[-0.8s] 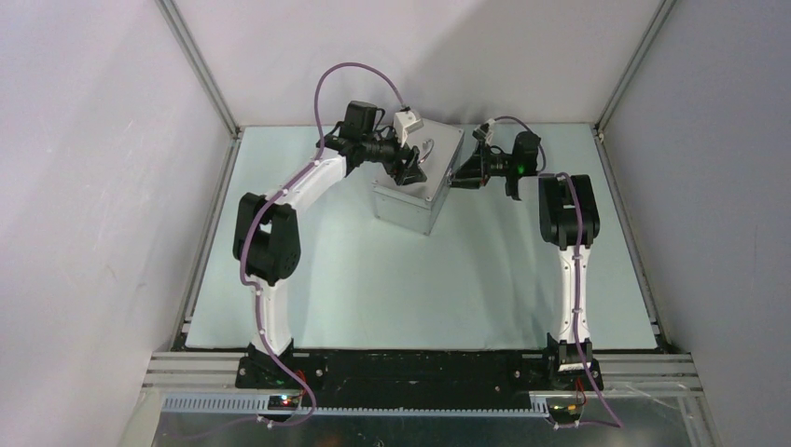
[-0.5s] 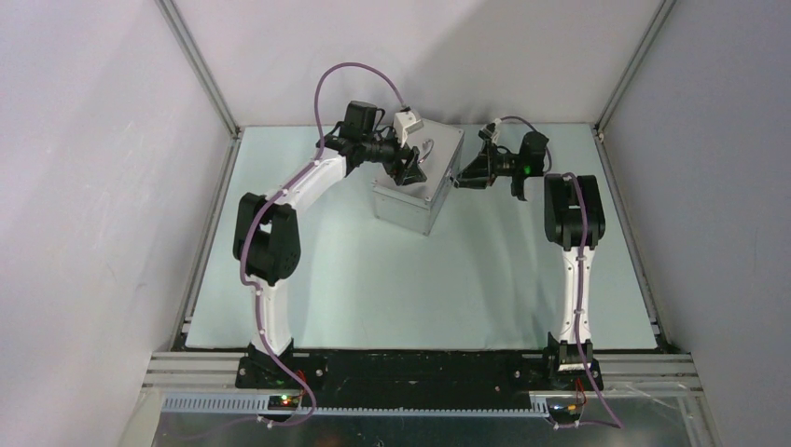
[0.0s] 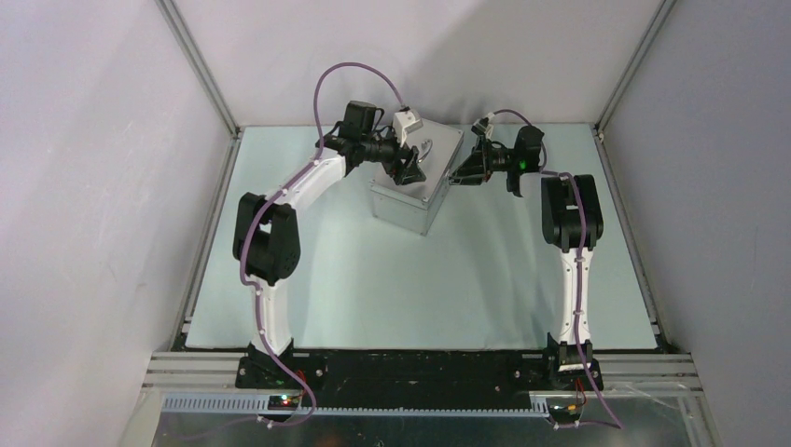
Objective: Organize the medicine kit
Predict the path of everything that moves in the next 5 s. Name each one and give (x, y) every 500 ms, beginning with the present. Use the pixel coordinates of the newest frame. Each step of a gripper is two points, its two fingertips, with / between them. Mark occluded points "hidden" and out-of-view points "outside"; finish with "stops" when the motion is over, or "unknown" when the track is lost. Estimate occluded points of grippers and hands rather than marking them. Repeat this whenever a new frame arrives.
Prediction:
robot's right gripper: (451, 176)/(448, 181) (449, 175)/(448, 181) (447, 171)/(448, 178) (449, 172)/(454, 177) (448, 161)/(453, 165) (450, 167)/(458, 172) (445, 173)/(445, 180) (448, 179)/(447, 183) (446, 177)/(444, 180) stops

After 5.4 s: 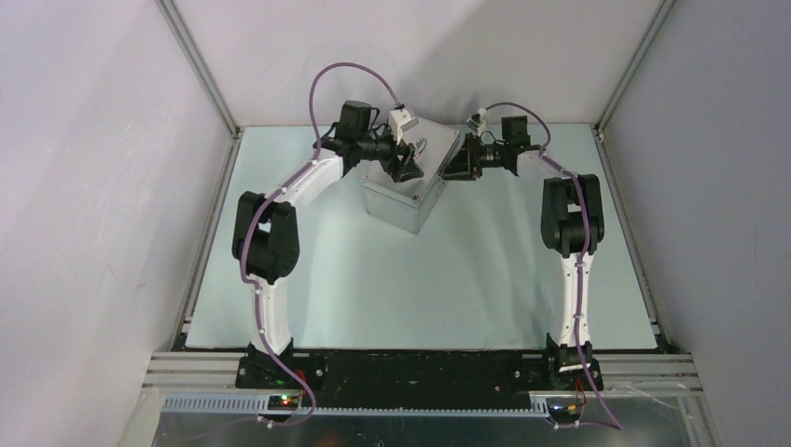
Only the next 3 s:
robot's left gripper: (412, 156)/(423, 175) (412, 156)/(423, 175) (412, 156)/(423, 175) (412, 156)/(423, 175) (411, 151)/(422, 167) (364, 140)/(385, 150) (339, 153)/(365, 162)
robot's right gripper: (440, 173)/(443, 177) (448, 181)/(450, 184) (444, 181)/(444, 181) (442, 184)/(442, 184) (447, 190)/(447, 190) (457, 171)/(477, 166) (484, 150)/(517, 152)

